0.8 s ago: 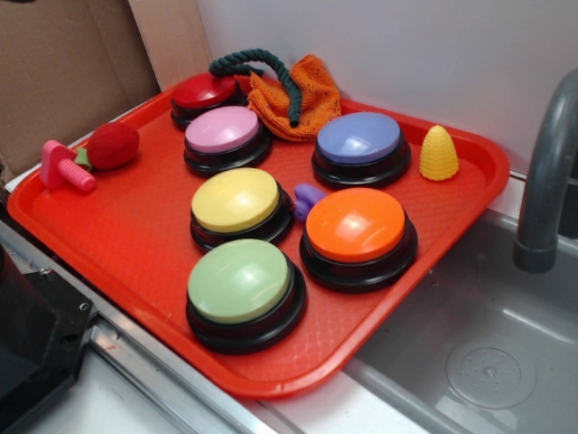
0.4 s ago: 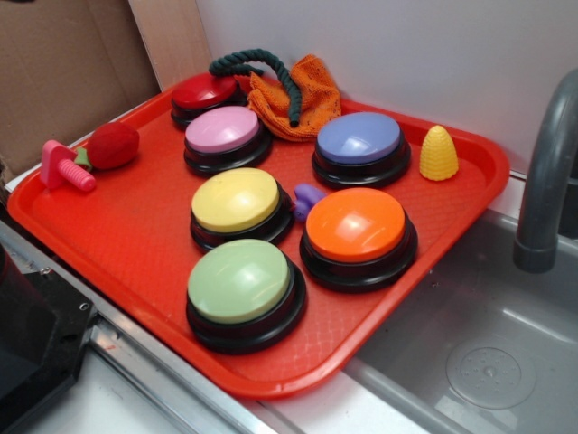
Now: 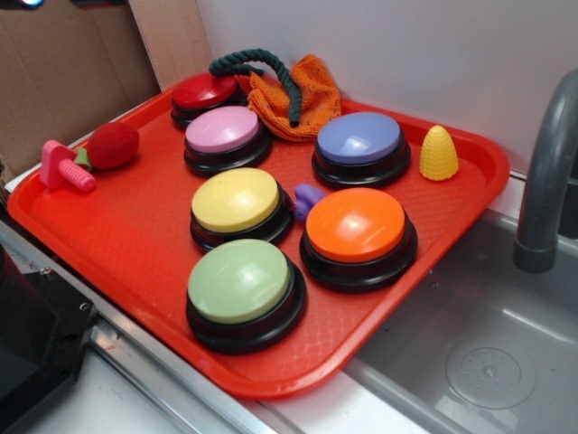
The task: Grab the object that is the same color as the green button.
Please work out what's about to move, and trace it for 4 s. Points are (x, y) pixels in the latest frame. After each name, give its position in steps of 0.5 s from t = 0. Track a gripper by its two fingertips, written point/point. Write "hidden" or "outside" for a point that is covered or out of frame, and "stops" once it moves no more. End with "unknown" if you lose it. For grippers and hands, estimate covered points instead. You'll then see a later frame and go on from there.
dark green rope: (266, 70) (266, 70) (266, 70) (266, 70) (265, 72) (249, 71) (233, 69) (208, 51) (169, 47)
robot's right gripper: (44, 7)/(111, 4) (112, 16)/(173, 17) (181, 32)/(227, 35) (222, 51)/(260, 56) (238, 62)/(270, 66) (238, 65)/(258, 66) (235, 60)/(246, 59) (212, 33)/(225, 32) (172, 4)/(186, 2)

